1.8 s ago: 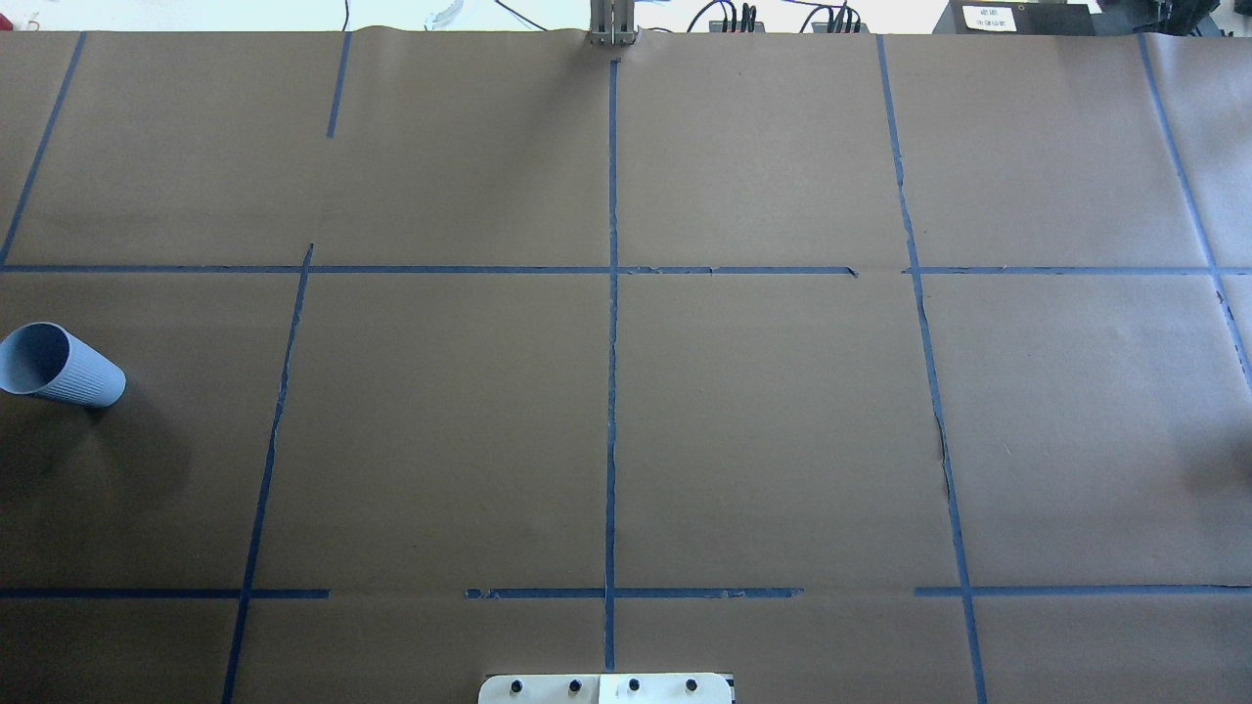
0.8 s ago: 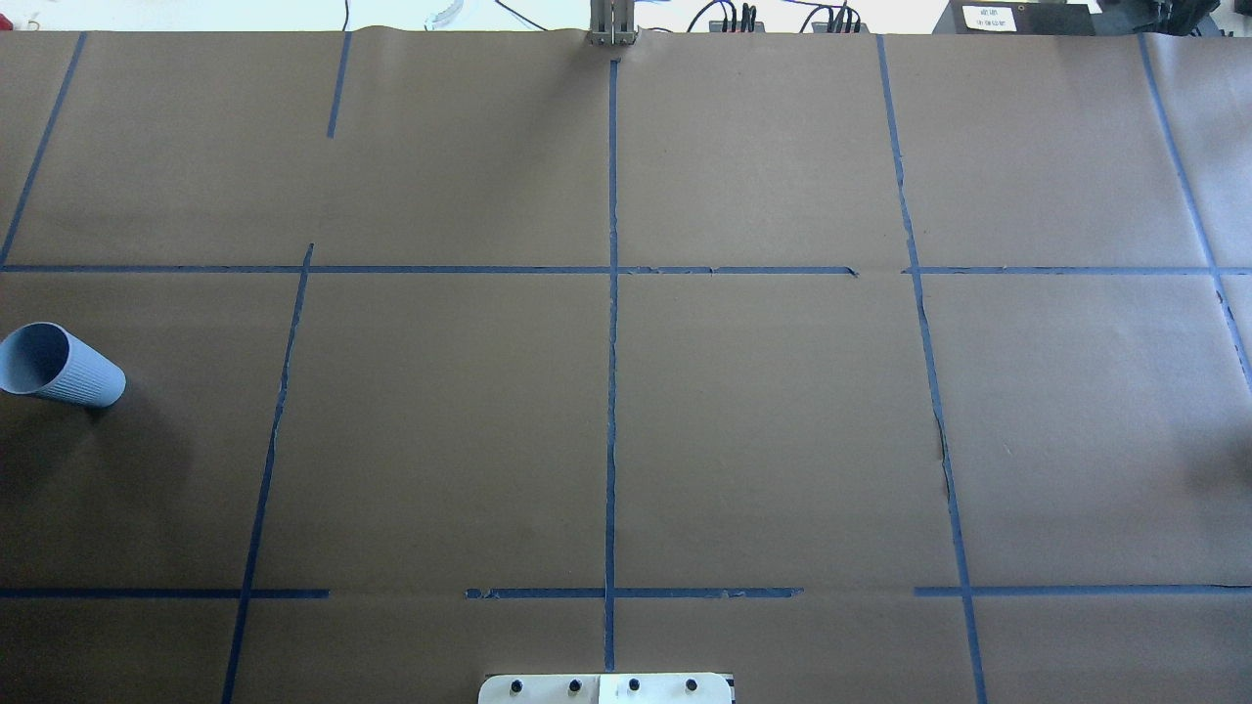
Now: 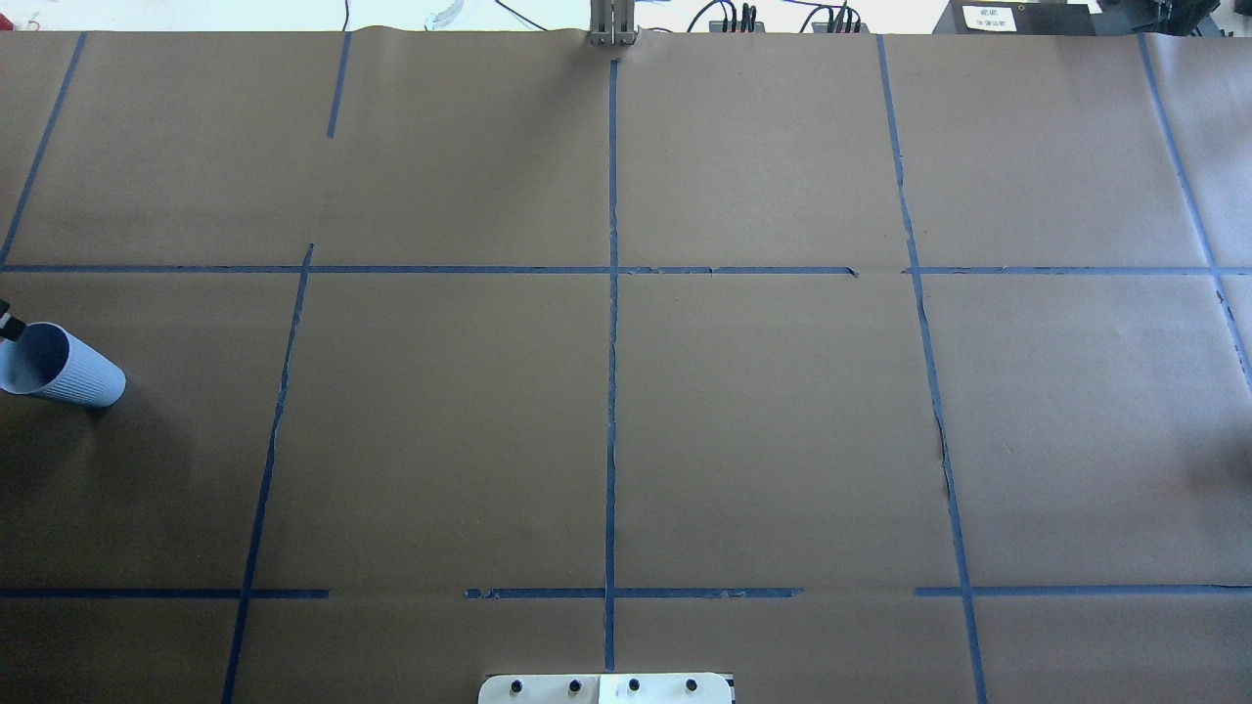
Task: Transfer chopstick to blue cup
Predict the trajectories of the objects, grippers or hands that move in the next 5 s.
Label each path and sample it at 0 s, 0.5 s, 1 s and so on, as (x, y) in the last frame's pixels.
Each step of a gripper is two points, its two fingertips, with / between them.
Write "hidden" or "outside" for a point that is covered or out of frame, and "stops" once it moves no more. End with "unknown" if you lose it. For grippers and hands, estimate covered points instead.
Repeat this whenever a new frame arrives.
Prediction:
blue ribbed cup: (61, 366) (61, 366) (71, 367) (265, 298) (417, 328) (564, 368) (607, 378) stops
robot's left gripper: outside/(9, 337) outside/(23, 378) (23, 364)/(30, 366) (211, 301)/(214, 300) (475, 367)/(479, 366) (571, 389)/(575, 389) (572, 396)/(577, 396) (542, 388)/(594, 380) (502, 377)/(582, 364) (479, 382)/(559, 368) (471, 381)/(552, 367)

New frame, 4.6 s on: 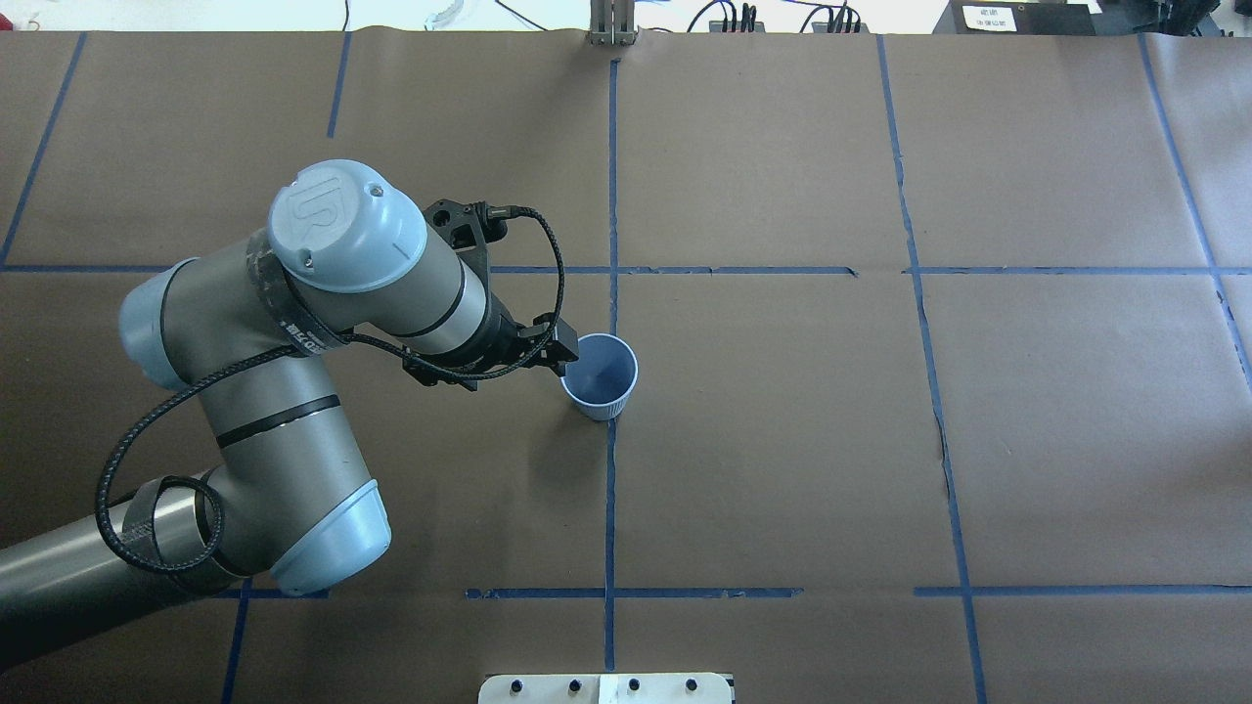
pink chopstick: hidden hidden hidden hidden hidden hidden hidden (755, 184) (715, 226) (674, 271) (646, 305)
robot's left gripper: (476, 382)/(557, 368) (470, 381)/(550, 368) (466, 383)/(547, 369) (463, 384)/(545, 370) (461, 383)/(543, 370) (438, 357)/(520, 341) (392, 315)/(474, 301) (372, 287)/(454, 271) stops
robot's right gripper: outside outside outside outside outside outside (1123, 23)/(1128, 26) (801, 99)/(808, 102) (680, 168)/(687, 172) (669, 227)/(677, 229) (672, 264)/(679, 267)

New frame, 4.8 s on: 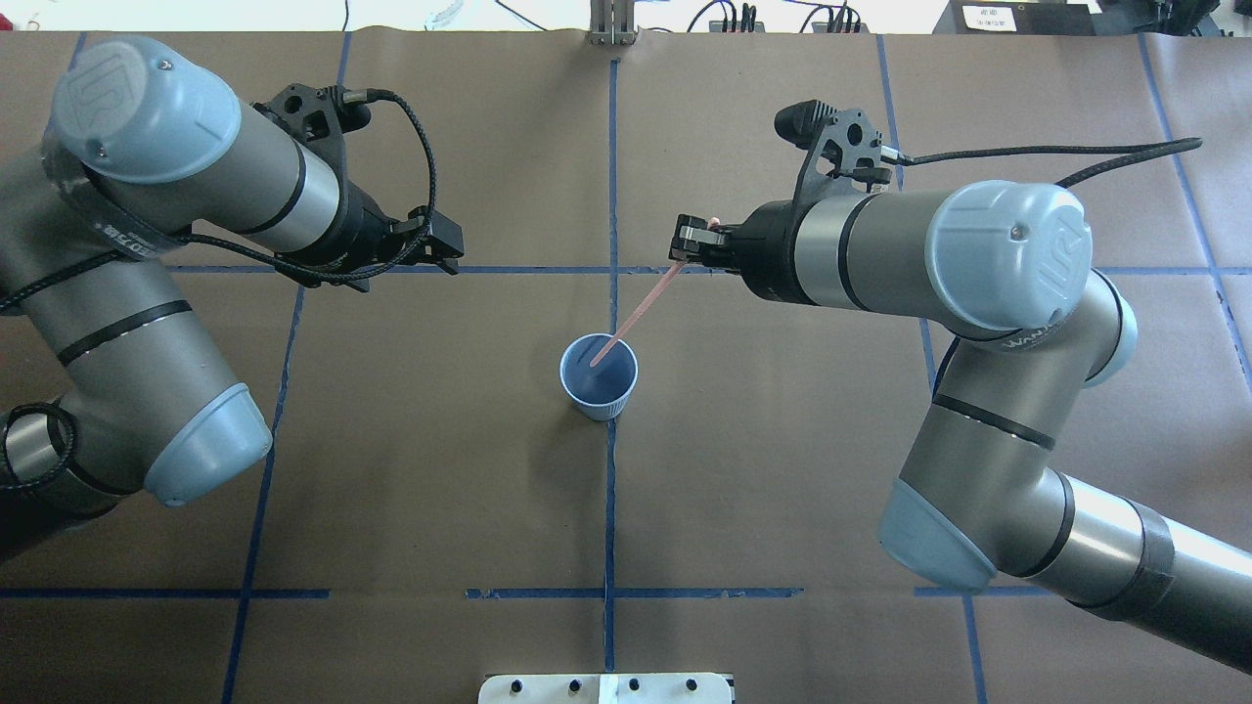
pink chopstick: (651, 295) (639, 317) (626, 338) stops
robot's left gripper: (368, 283)/(450, 266) (369, 283)/(451, 266) (373, 282)/(454, 265) (318, 263)/(399, 256) (120, 216)/(203, 224) outside outside outside outside outside outside
robot's right gripper: (673, 250)/(680, 252) (665, 284)/(673, 286) (650, 291)/(705, 304) (747, 255)/(824, 273) (1034, 212)/(1107, 205) outside outside outside stops

